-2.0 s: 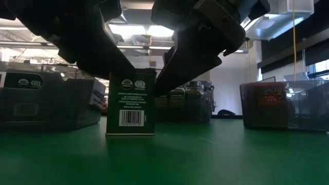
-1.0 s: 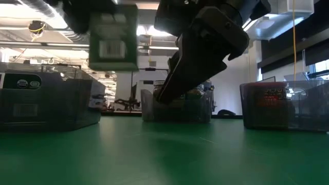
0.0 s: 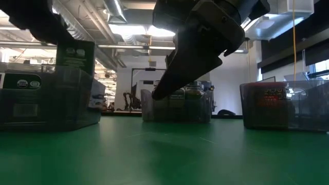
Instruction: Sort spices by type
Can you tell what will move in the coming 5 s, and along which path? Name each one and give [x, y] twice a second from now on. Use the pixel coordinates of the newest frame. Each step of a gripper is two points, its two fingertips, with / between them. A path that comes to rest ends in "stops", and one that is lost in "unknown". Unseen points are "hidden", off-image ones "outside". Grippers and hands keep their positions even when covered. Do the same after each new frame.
green spice tin with barcode: [75, 71] [71, 84] [69, 95] stops
robot's left gripper: [80, 50]/[76, 46] [76, 77]/[72, 75] [74, 83]/[68, 81] [79, 43]/[64, 25] [95, 16]/outside [117, 28]/[111, 5] [123, 26]/[118, 1] [122, 27]/[119, 0] [121, 25]/outside stops
robot's right gripper: [157, 96]/[156, 98] [158, 94]/[156, 98] [160, 96]/[156, 99] [202, 38]/[188, 55] outside outside outside outside outside outside outside

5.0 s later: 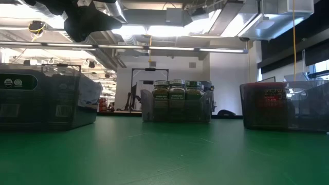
green black pepper tin: hidden hidden hidden hidden [325, 100] [258, 85] [213, 82] [204, 92] [195, 102] [193, 104] [193, 104]
robot's left gripper: [121, 25]/outside [121, 25]/[116, 0] [122, 25]/[116, 1] [122, 25]/[116, 1] [122, 26]/[117, 2] [122, 27]/[117, 3] [121, 58]/[117, 41] [126, 63]/[123, 46] [150, 53]/[152, 32] [192, 77]/[201, 69] [192, 88]/[199, 85]
robot's right gripper: outside outside outside outside outside [258, 77]/[252, 80] [195, 79]/[194, 82] [199, 99]/[196, 101] [246, 91]/[229, 92] [293, 114]/[267, 102] [294, 126]/[270, 112]

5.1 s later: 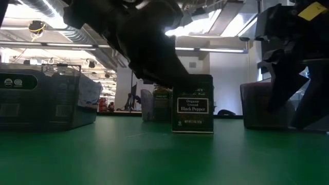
green black pepper tin: [193, 104] [168, 58] [91, 10] [61, 41] [62, 78] [58, 96] [54, 98] stops
robot's left gripper: [190, 91]/[196, 89] [171, 53]/[173, 46] [99, 4]/outside [67, 34]/[59, 27] [70, 65]/[64, 62] [68, 84]/[63, 82] [59, 80]/[45, 74] [88, 18]/outside [119, 38]/[109, 9] [138, 49]/[133, 15] [143, 37]/outside
robot's right gripper: [292, 125]/[269, 112] [286, 123]/[265, 110] [281, 121]/[261, 108] [279, 120]/[259, 108] [275, 120]/[257, 109] [274, 120]/[256, 108] [274, 120]/[255, 108] [273, 97]/[252, 97] outside/[260, 24] outside outside

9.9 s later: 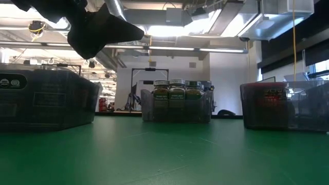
red pepper tin: hidden hidden hidden [286, 13] [299, 37] [301, 56] [303, 71] [298, 86] [294, 95] [294, 101] [295, 102]
robot's left gripper: [142, 34]/outside [142, 34]/outside [142, 34]/outside [151, 43]/[148, 14] [136, 49]/[134, 33] [133, 52]/[128, 42] [131, 53]/[126, 44] [131, 53]/[125, 45] [128, 57]/[121, 52] stops
robot's right gripper: outside outside outside outside/[309, 1] [290, 28]/[300, 32] [289, 49]/[310, 51] [288, 66]/[313, 66] [285, 78]/[311, 75] [277, 88]/[299, 84] [277, 92]/[303, 87] [262, 70]/[289, 66]

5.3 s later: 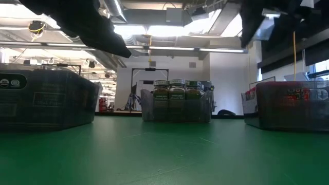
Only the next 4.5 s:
robot's left gripper: [130, 56]/[124, 48] [85, 43]/[46, 36] outside outside stops
robot's right gripper: [244, 49]/[267, 52] outside/[232, 11] outside/[207, 17] outside/[202, 16] [167, 3]/[189, 36] [161, 14]/[184, 43] stops

